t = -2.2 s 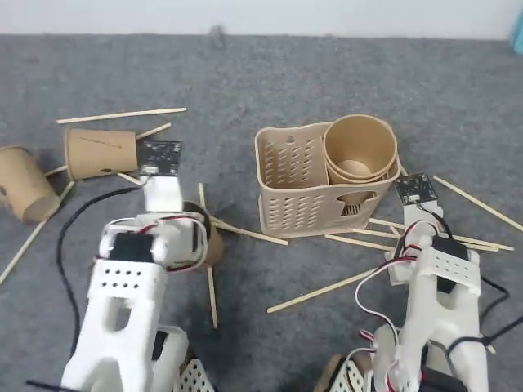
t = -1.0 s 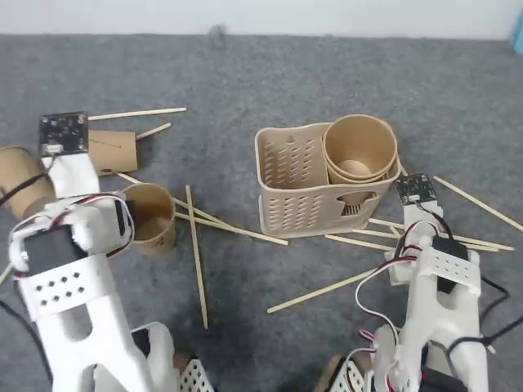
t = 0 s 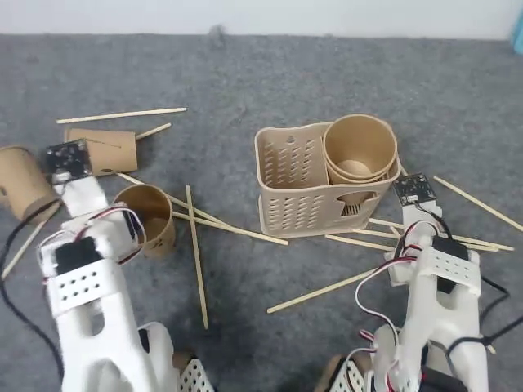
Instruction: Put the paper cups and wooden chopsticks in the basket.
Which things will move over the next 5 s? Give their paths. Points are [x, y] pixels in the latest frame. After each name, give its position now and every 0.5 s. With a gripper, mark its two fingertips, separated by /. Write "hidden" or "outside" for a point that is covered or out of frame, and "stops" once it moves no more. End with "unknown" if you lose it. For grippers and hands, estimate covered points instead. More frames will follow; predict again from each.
brown paper cup: [145, 220] [150, 198] [136, 130] [253, 96] [293, 110] [333, 123] [364, 135] [363, 140] [362, 146] [361, 148] [359, 149]
left gripper: [114, 231]/[128, 224] [133, 217]/[139, 214] [113, 153]/[119, 150] [208, 104]/[216, 100] [253, 115]/[261, 114] [298, 126]/[306, 127] [333, 136]/[340, 137] [328, 136]/[334, 138] [322, 136]/[328, 139] [329, 139]/[334, 143] [336, 152]/[341, 155]

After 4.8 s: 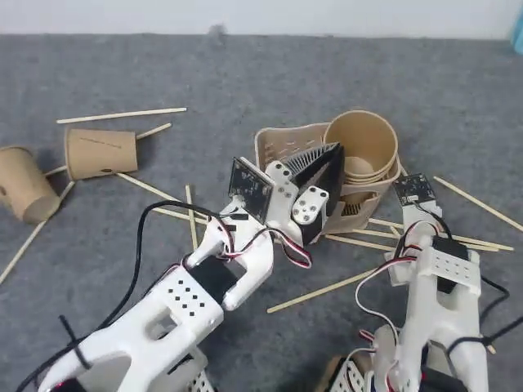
brown paper cup: [101, 154] [101, 154] [101, 154] [101, 154] [101, 154] [113, 151] [135, 148] [156, 144] [179, 146] [203, 151] [210, 151]
wooden chopstick: [33, 238] [33, 238] [33, 238] [33, 238] [33, 238] [34, 235] [37, 231] [40, 227] stops
left gripper: [337, 143]/[342, 146] [340, 155]/[345, 158] [332, 148]/[337, 151] [257, 129]/[264, 132] [123, 98]/[133, 99] [82, 95]/[91, 94] [102, 110]/[110, 108] [123, 125]/[129, 121] [153, 136]/[159, 133] [191, 146]/[197, 143] [194, 141]/[206, 135]

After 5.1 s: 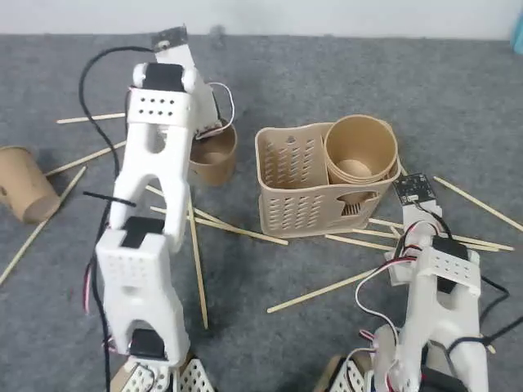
brown paper cup: [211, 150] [211, 150] [211, 150] [210, 150] [208, 150] [262, 138] [316, 125] [369, 113] [364, 135] [362, 145] [361, 147]
left gripper: [193, 139]/[207, 133] [181, 135]/[198, 132] [168, 144]/[188, 139] [176, 144]/[189, 140] [184, 145]/[190, 141] [232, 131]/[239, 129] [279, 118]/[287, 117] [327, 105]/[335, 105] [327, 128]/[334, 131] [322, 118]/[356, 126] [333, 125]/[368, 137]

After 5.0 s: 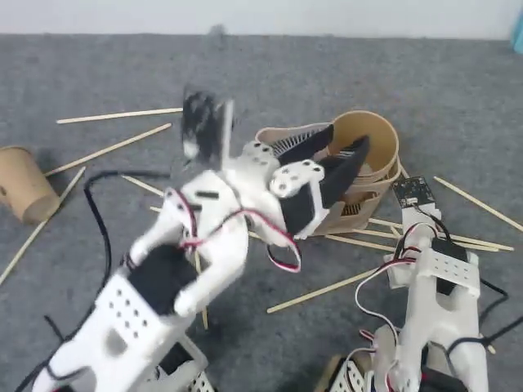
brown paper cup: [24, 185] [24, 185] [24, 185] [24, 185] hidden hidden hidden [24, 185] [32, 198] [46, 220] [64, 258]
left gripper: [333, 125]/[368, 137] [342, 126]/[349, 130] [347, 136]/[354, 140] [318, 136]/[325, 139] [147, 93]/[155, 95] [10, 67]/[20, 68] [8, 109]/[22, 107] [7, 151]/[24, 146] [13, 178]/[27, 173] [25, 196]/[31, 192] [57, 241]/[65, 237]

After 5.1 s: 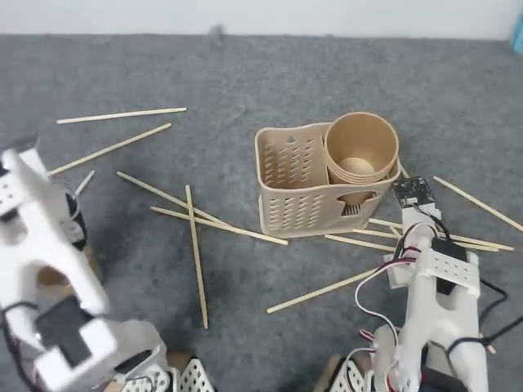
brown paper cup: [66, 263] [70, 262] [70, 262] [64, 254] [79, 218] [186, 158] [301, 115] [344, 108] [350, 119] [355, 129] [364, 143]
left gripper: [61, 247]/[69, 243] [46, 250]/[60, 243] [62, 254]/[76, 247] [71, 248]/[83, 242] [92, 210]/[100, 208] [189, 153]/[201, 151] [311, 120]/[324, 120] [366, 124]/[376, 127] [371, 140]/[380, 144] [374, 146]/[385, 153] [379, 121]/[405, 144]

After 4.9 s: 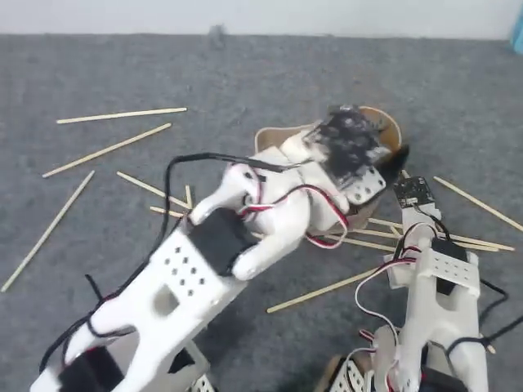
left gripper: [379, 121]/[408, 147] [379, 120]/[385, 124] [370, 135]/[376, 139] [341, 146]/[347, 148] [227, 148]/[235, 148] [115, 182]/[121, 182] [112, 208]/[119, 207] [113, 219]/[120, 218] stops
right gripper: [405, 247]/[413, 248] [405, 247]/[413, 248] [405, 247]/[413, 248] [405, 247]/[413, 248] [405, 247]/[413, 248] [414, 242]/[421, 244] [455, 218]/[462, 220] [469, 197]/[479, 193] [452, 188]/[464, 178] [442, 188]/[451, 178] [442, 188]/[449, 181]

